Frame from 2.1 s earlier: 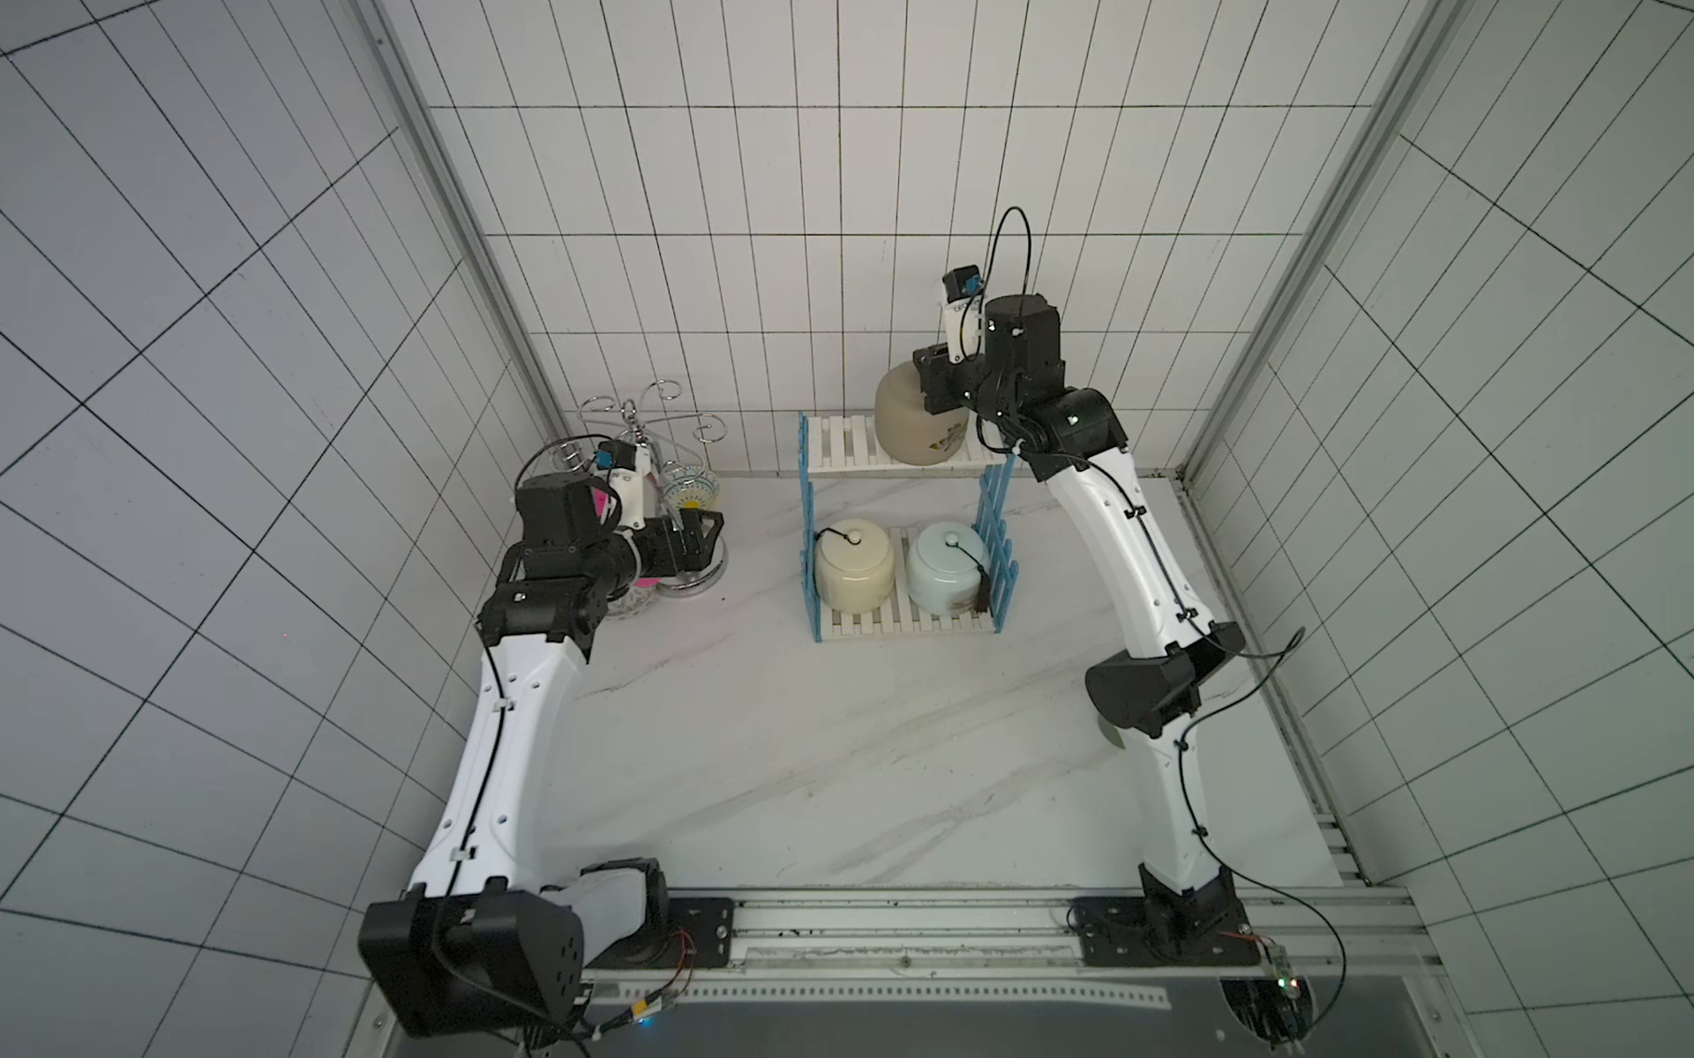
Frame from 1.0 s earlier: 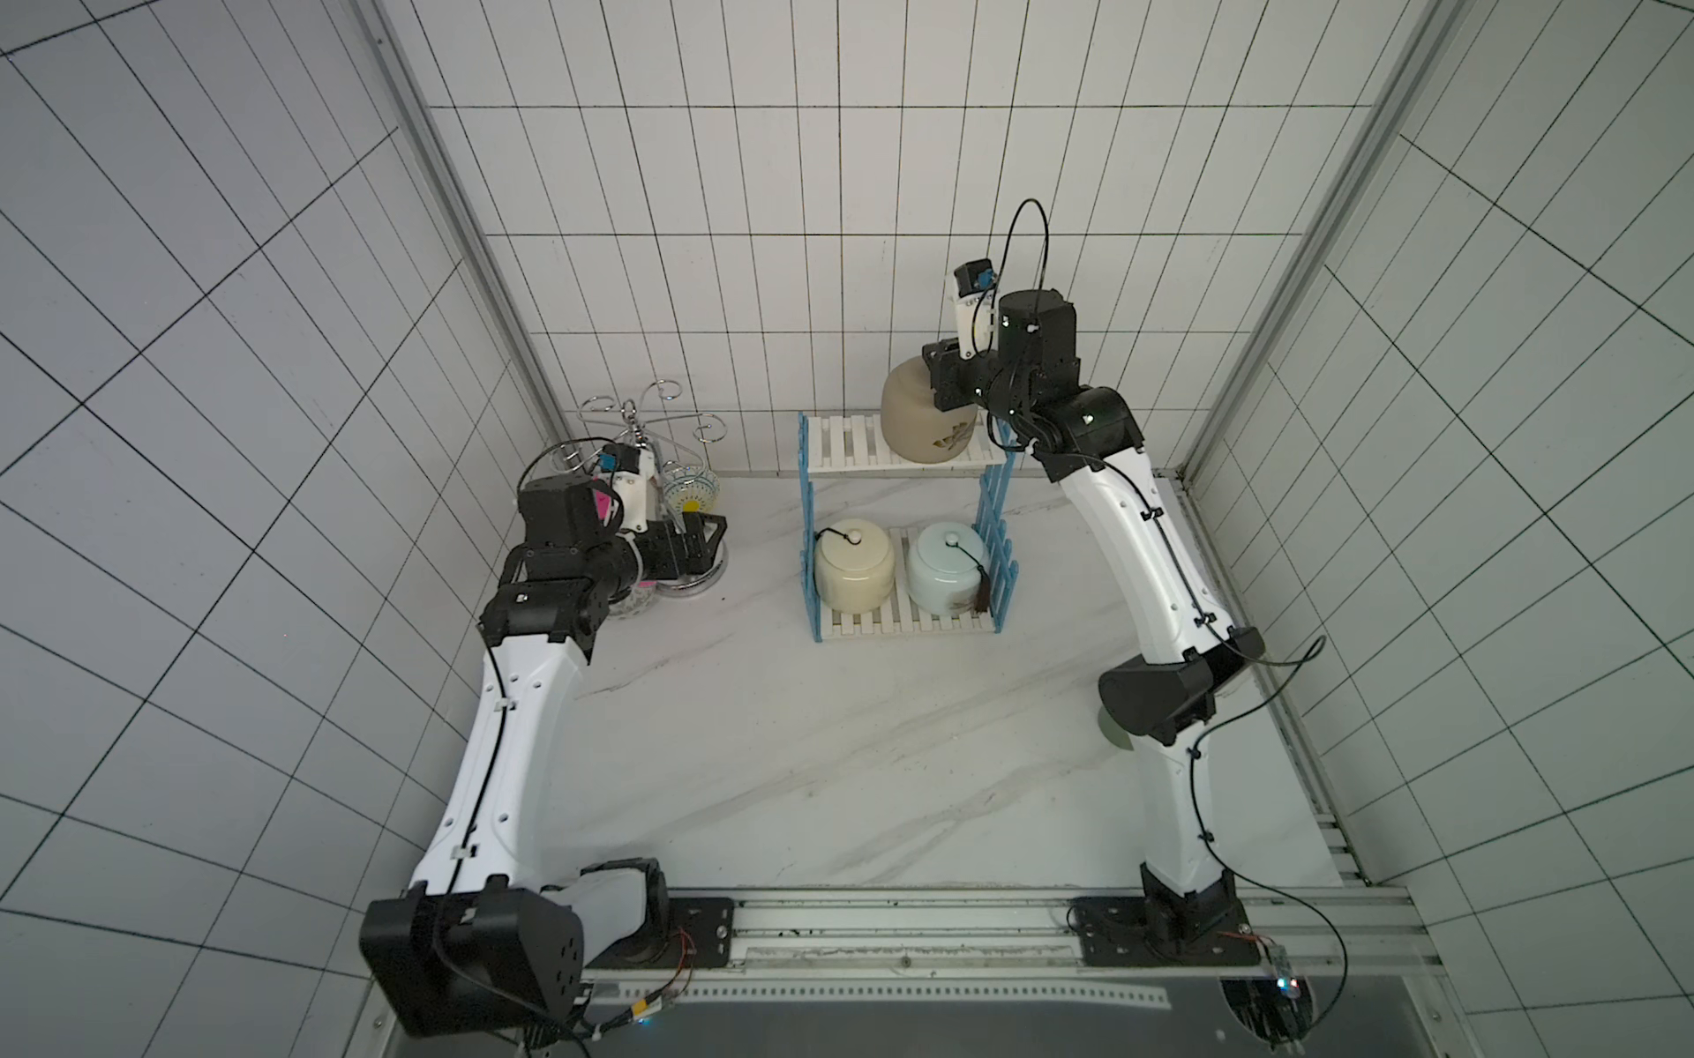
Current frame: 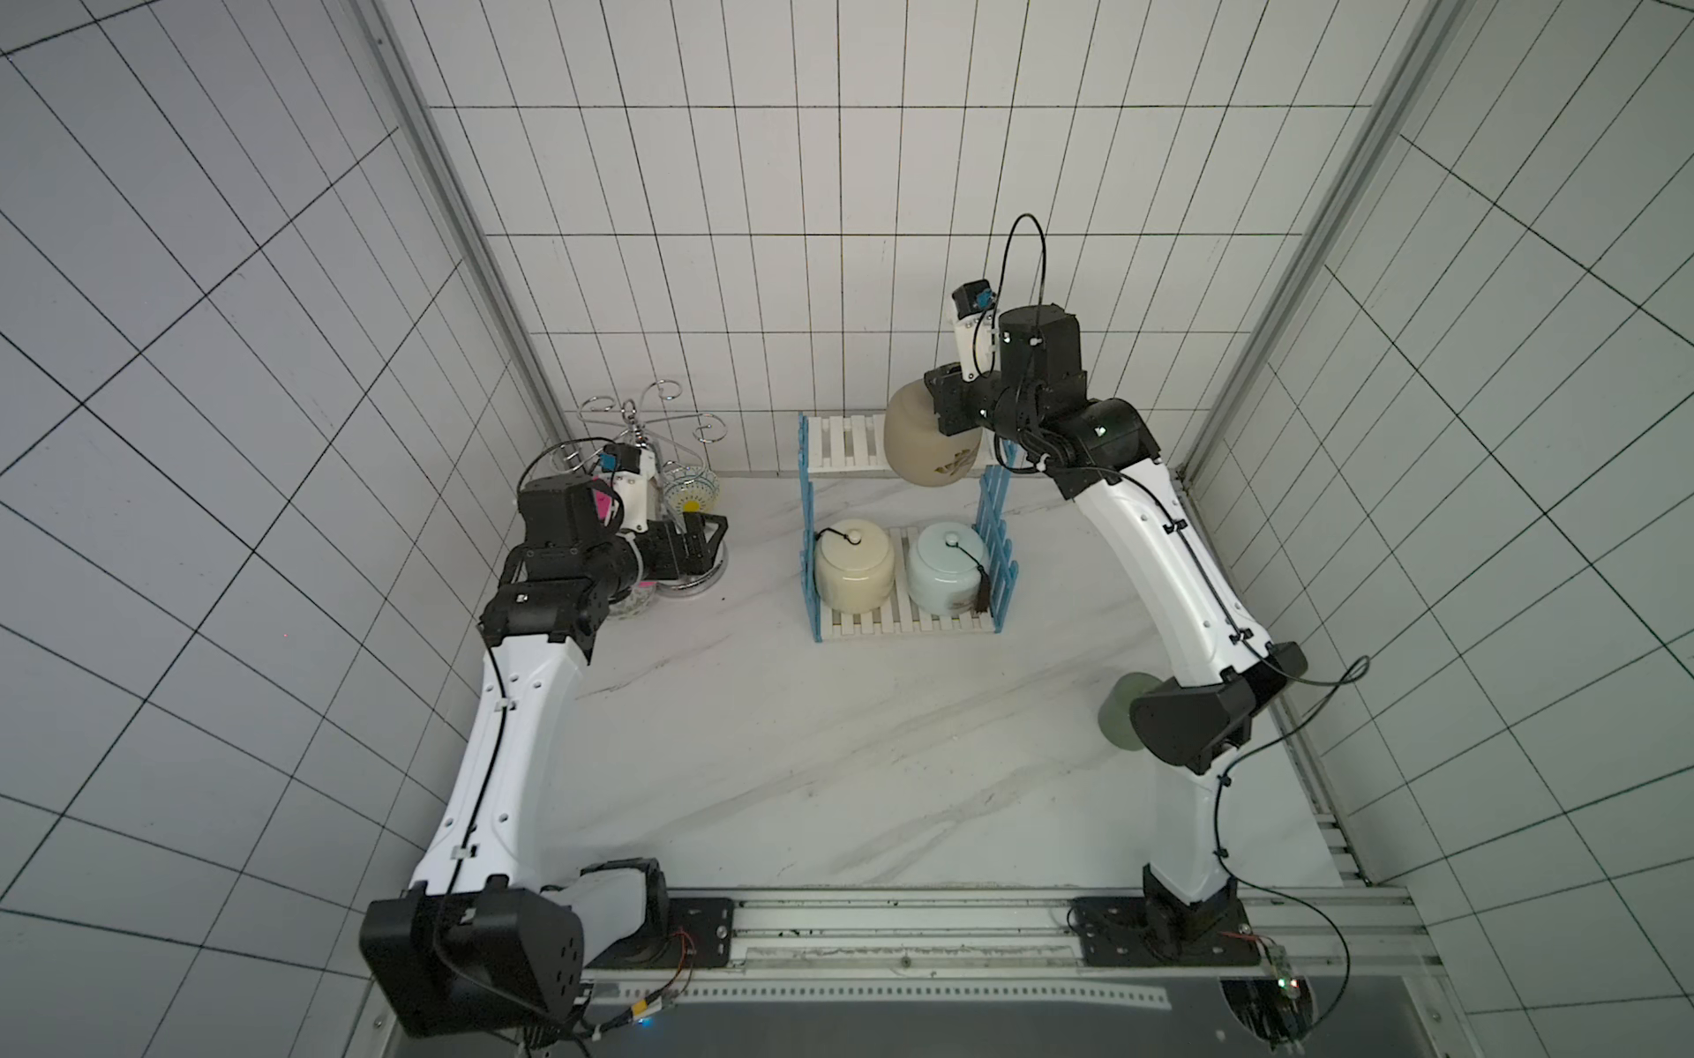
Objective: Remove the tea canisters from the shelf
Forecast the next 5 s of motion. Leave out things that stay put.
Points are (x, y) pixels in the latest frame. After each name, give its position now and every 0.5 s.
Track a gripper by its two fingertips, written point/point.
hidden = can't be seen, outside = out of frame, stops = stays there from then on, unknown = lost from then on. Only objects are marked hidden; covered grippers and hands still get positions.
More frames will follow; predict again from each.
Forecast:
brown tea canister: (932, 431) (924, 491) (942, 574) (1002, 648) (1018, 700) stops
robot's left gripper: (662, 526)/(723, 523) (662, 526)/(724, 523) (663, 528)/(724, 526) (666, 531)/(726, 529) (667, 531)/(726, 530) (665, 532)/(725, 530) (664, 531)/(724, 529) (667, 533)/(726, 532) (681, 543)/(740, 555) (708, 608)/(763, 634) (730, 647)/(779, 677)
robot's right gripper: (926, 376)/(941, 372) (917, 436)/(932, 430) (936, 524)/(951, 518) (998, 601)/(1012, 594) (1020, 658)/(1035, 654) (1029, 655)/(1042, 653) (1023, 660)/(1036, 658) (1016, 637)/(1063, 629) (1008, 599)/(1061, 593) (975, 571)/(1017, 566) (943, 545)/(977, 538)

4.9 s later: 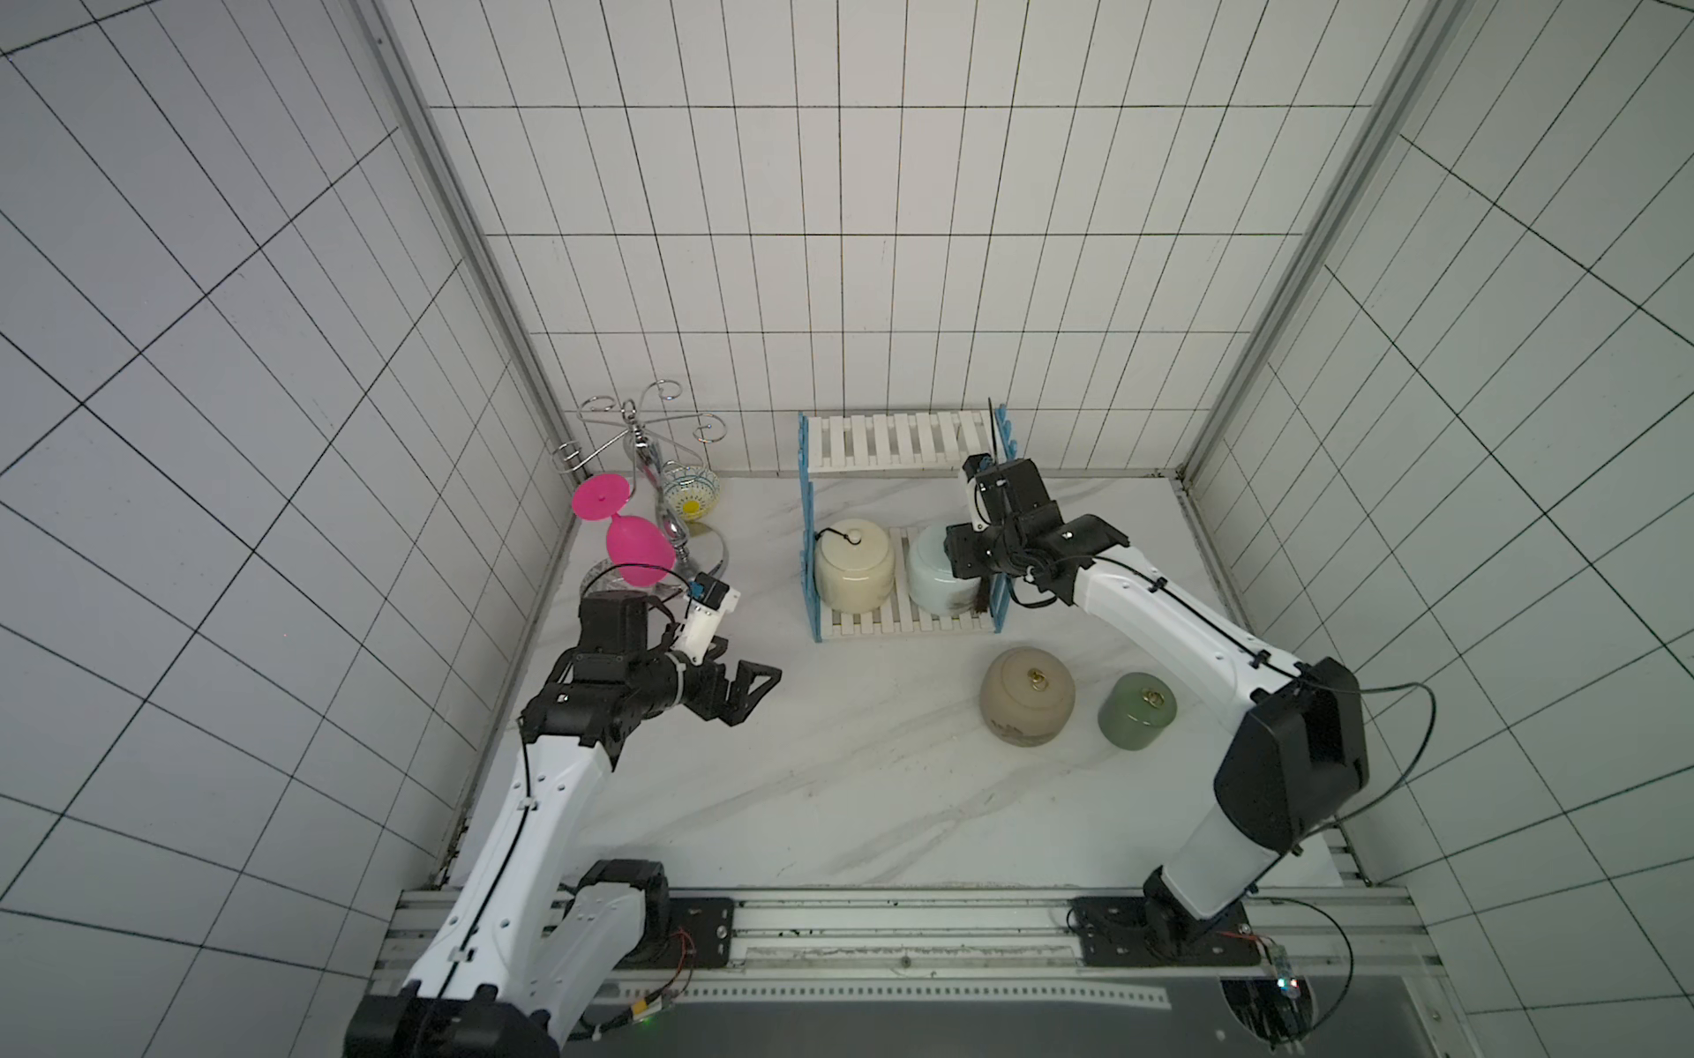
pale blue tea canister: (948, 569) (948, 569) (948, 569) (947, 566) (943, 568) (932, 601) (918, 669) (911, 685) stops
robot's right gripper: (946, 547)/(981, 540) (939, 538)/(967, 531) (941, 542)/(960, 537) (941, 535)/(955, 532) (941, 540)/(952, 537) (935, 565)/(947, 561) (915, 639)/(926, 633) (908, 659)/(918, 653) (902, 668)/(912, 661) (891, 656)/(913, 643) (873, 569)/(901, 557)

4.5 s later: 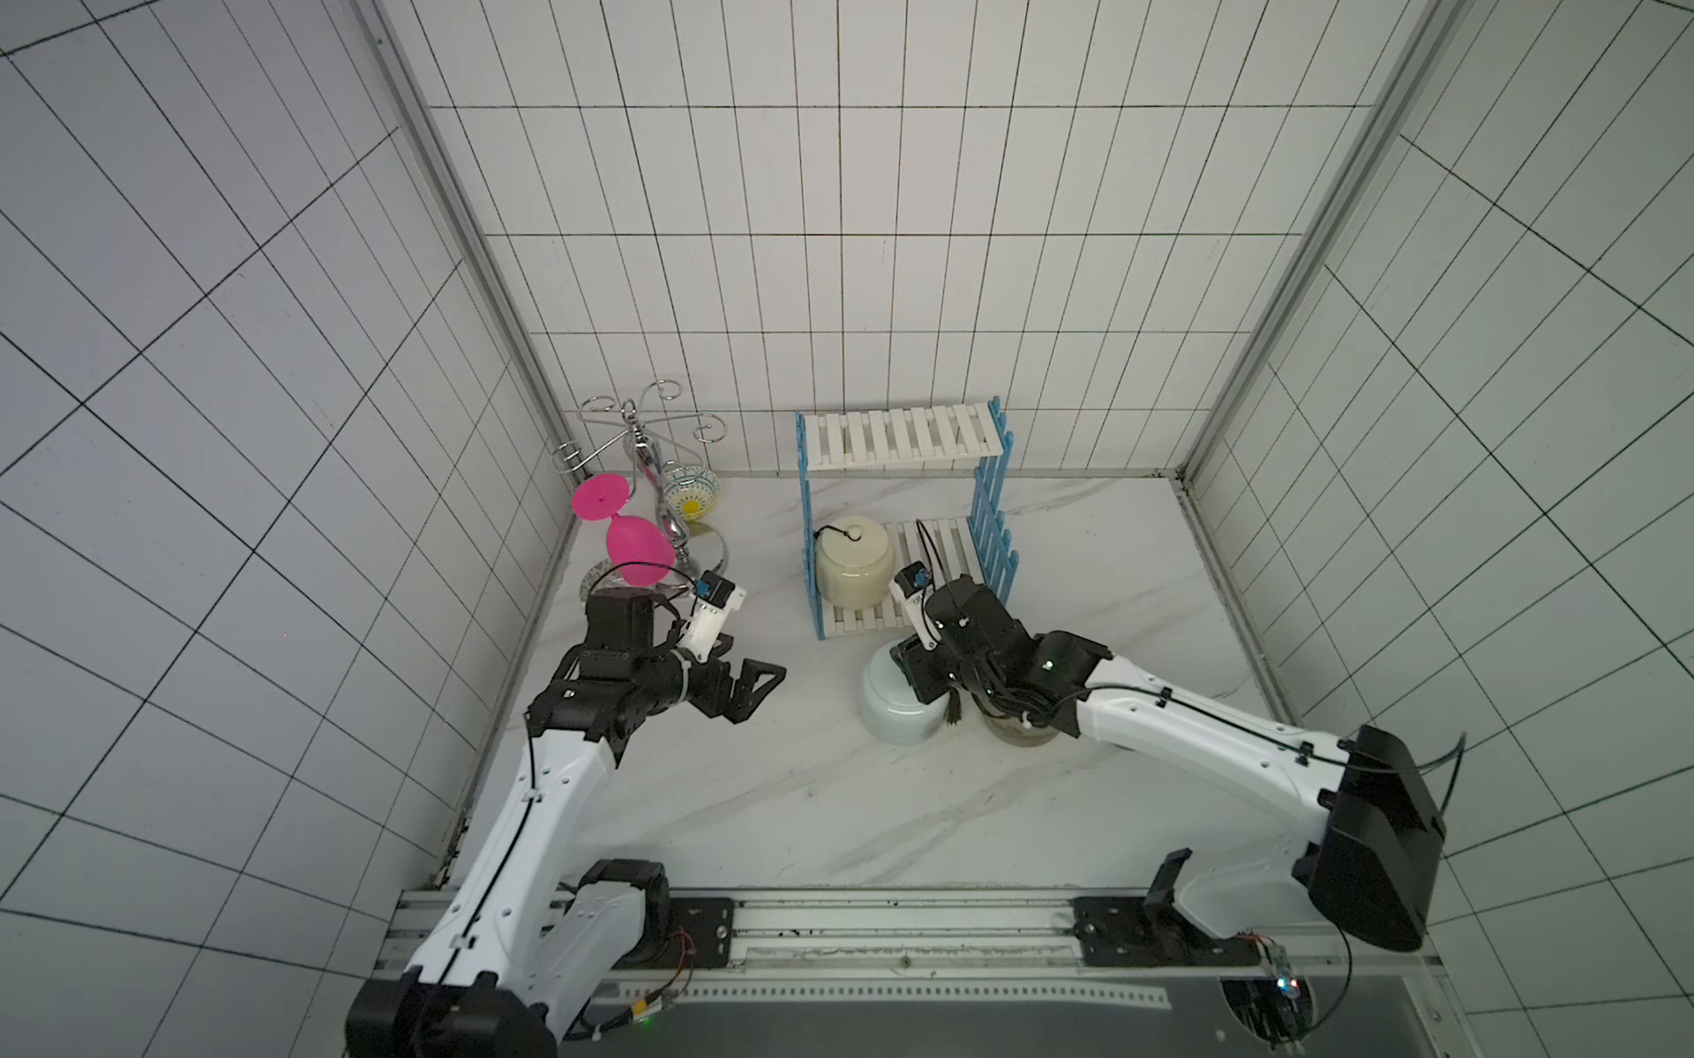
cream tea canister: (855, 561) (855, 561) (855, 561) (855, 560) (854, 555) (852, 553) (846, 563) (829, 587) (812, 612) (793, 641) (780, 685)
robot's left gripper: (734, 642)/(783, 673) (732, 641)/(781, 672) (731, 641)/(780, 671) (731, 641)/(780, 671) (731, 640)/(780, 671) (731, 640)/(780, 671) (730, 641)/(779, 672) (728, 644)/(778, 674) (721, 643)/(771, 672) (669, 611)/(733, 628) (604, 593)/(681, 595)
robot's right gripper: (891, 656)/(913, 643) (873, 569)/(901, 557) (849, 536)/(882, 524) (839, 533)/(867, 522) (840, 530)/(861, 522) (844, 520)/(854, 516) (848, 529)/(858, 525) (848, 543)/(859, 538) (821, 561)/(832, 553) (787, 613)/(796, 603) (765, 662)/(774, 651)

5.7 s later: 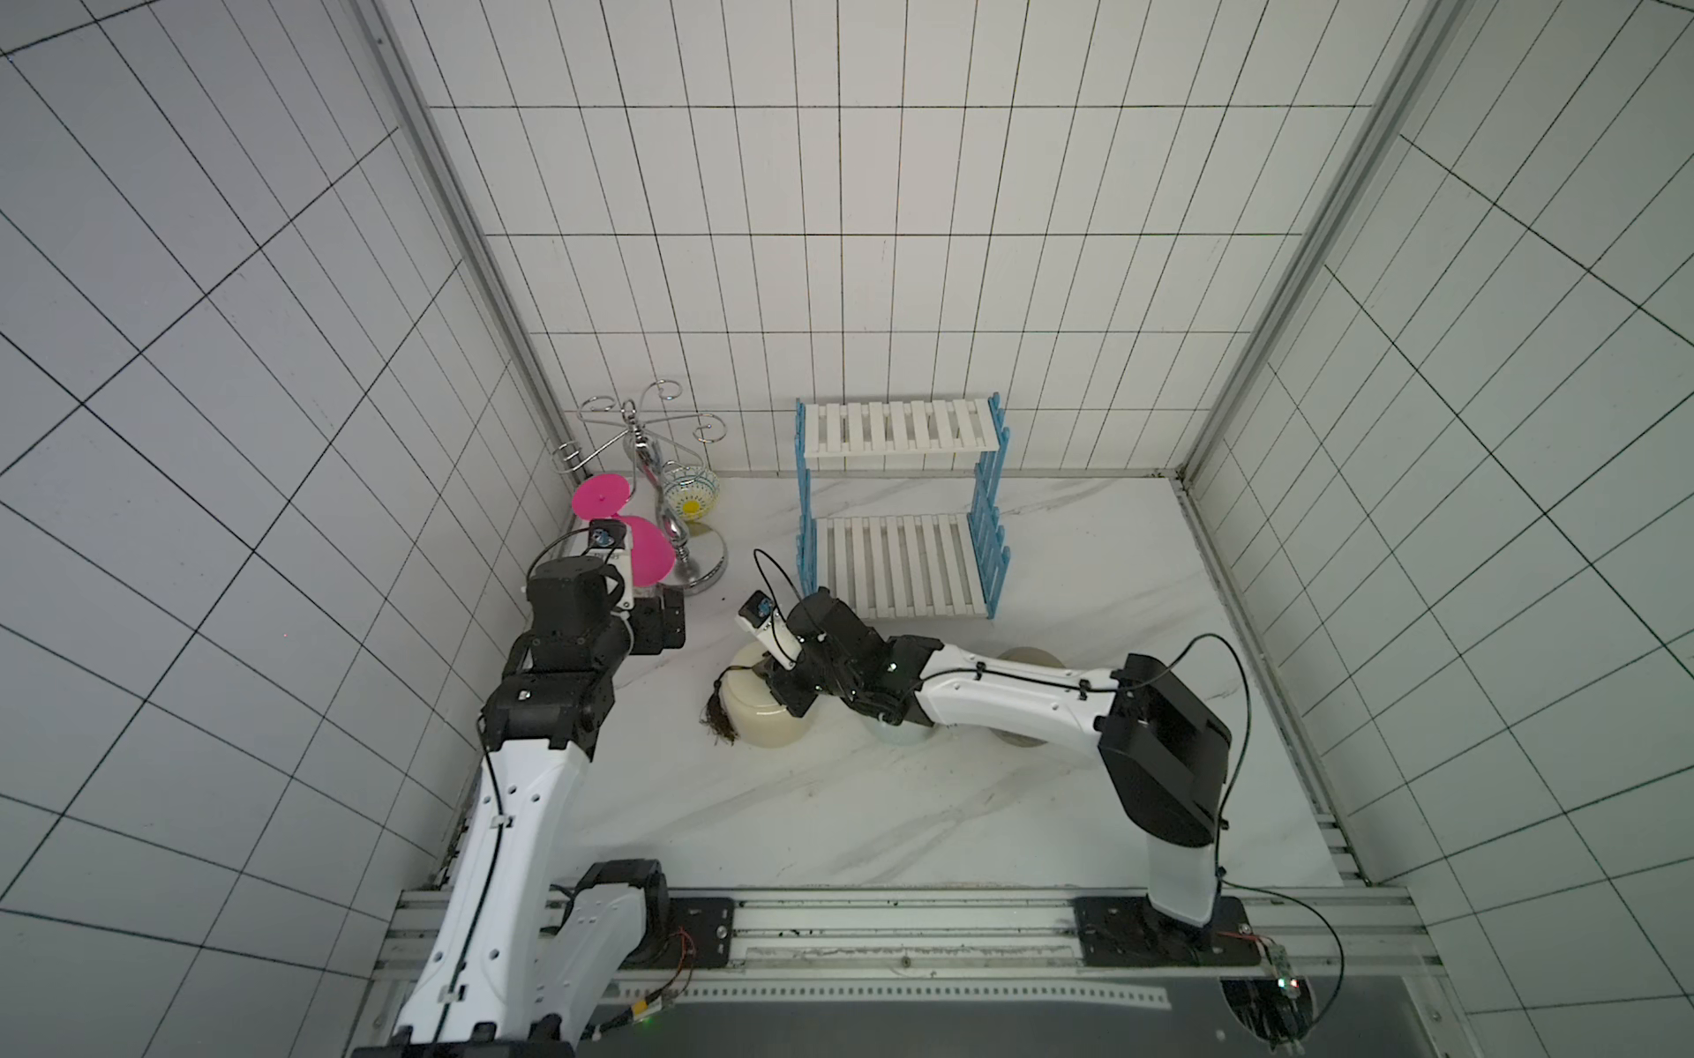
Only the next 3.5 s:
robot's left gripper: (596, 593)/(674, 593) (599, 596)/(676, 595) (606, 596)/(682, 595) (616, 597)/(685, 589) (645, 603)/(707, 596) (647, 612)/(708, 606) (636, 587)/(699, 575) (632, 596)/(695, 582)
robot's right gripper: (758, 666)/(766, 657) (758, 662)/(767, 652) (741, 639)/(770, 605) (872, 573)/(927, 541) (1033, 572)/(1108, 565) (1126, 598)/(1205, 616) (1127, 613)/(1202, 631) (1140, 607)/(1212, 629)

